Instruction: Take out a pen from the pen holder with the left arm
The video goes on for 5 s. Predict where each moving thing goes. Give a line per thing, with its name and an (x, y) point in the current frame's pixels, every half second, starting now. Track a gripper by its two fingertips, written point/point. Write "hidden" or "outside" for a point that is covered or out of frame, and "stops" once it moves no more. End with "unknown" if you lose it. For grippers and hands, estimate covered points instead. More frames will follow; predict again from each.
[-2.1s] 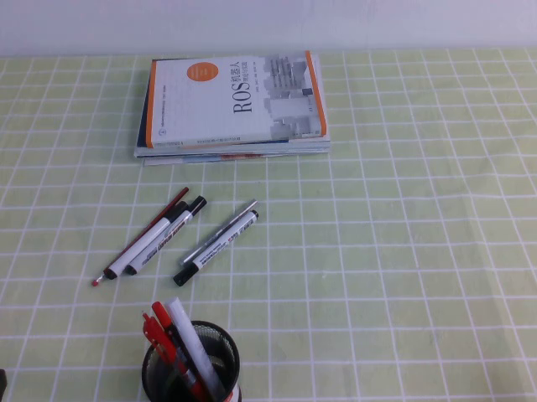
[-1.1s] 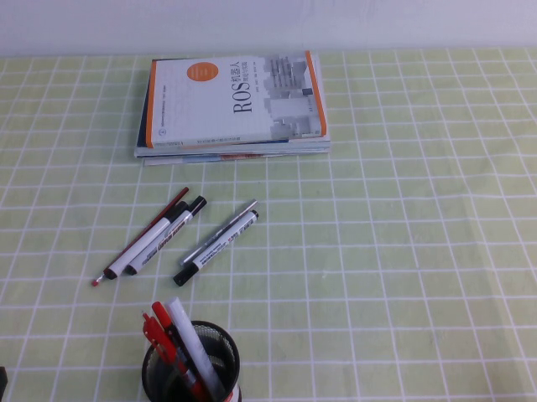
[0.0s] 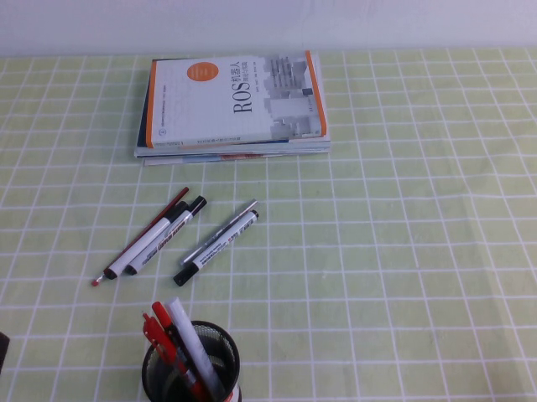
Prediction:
red gel pen: (176, 358) (176, 358) (176, 358) (176, 358) (176, 358) (177, 358) (178, 358) (178, 358) (179, 358) (181, 338) (185, 305)
white pen: (197, 350) (197, 350) (197, 350) (197, 350) (197, 350) (196, 348) (196, 346) (196, 346) (197, 346) (193, 349) (186, 354)
red-capped black pen: (183, 351) (183, 351) (183, 351) (183, 351) (183, 351) (182, 349) (182, 347) (183, 346) (183, 346) (179, 354) (172, 369)
black robot gripper: (8, 337)/(0, 373) (44, 308)/(42, 352) (84, 288)/(87, 345) (129, 304)/(137, 375) (123, 316)/(174, 330) (116, 317)/(164, 322) (108, 317)/(155, 313) (120, 315)/(155, 313) (136, 313)/(158, 316) (156, 285)/(168, 302) (177, 241)/(184, 278)

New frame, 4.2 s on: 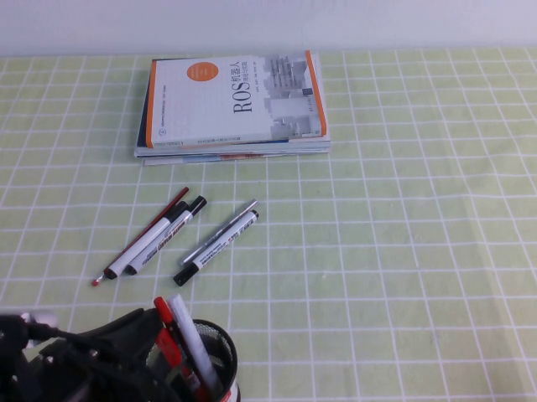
red gel pen: (179, 358) (183, 325) (187, 292) (184, 257) (163, 219) (171, 224) (178, 229) (184, 232) stops
white pen: (197, 346) (190, 351) (183, 356) (178, 360) stops
red-capped black pen: (184, 346) (177, 360) (169, 375) (164, 386) stops
black robot gripper: (143, 312)/(159, 317) (164, 267)/(174, 292) (186, 223)/(190, 268) (204, 173)/(210, 232) (210, 120)/(243, 165) (212, 156)/(243, 174) (215, 186)/(244, 183) (221, 193)/(248, 193) (220, 181)/(246, 180) (167, 164)/(186, 188) (95, 218)/(102, 286)

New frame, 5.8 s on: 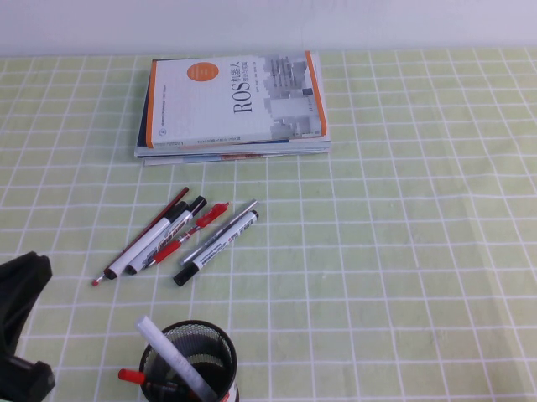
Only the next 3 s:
black robot gripper: (47, 262)/(51, 374) (33, 298)/(40, 376) (20, 335)/(29, 377) (6, 371)/(18, 379) stops

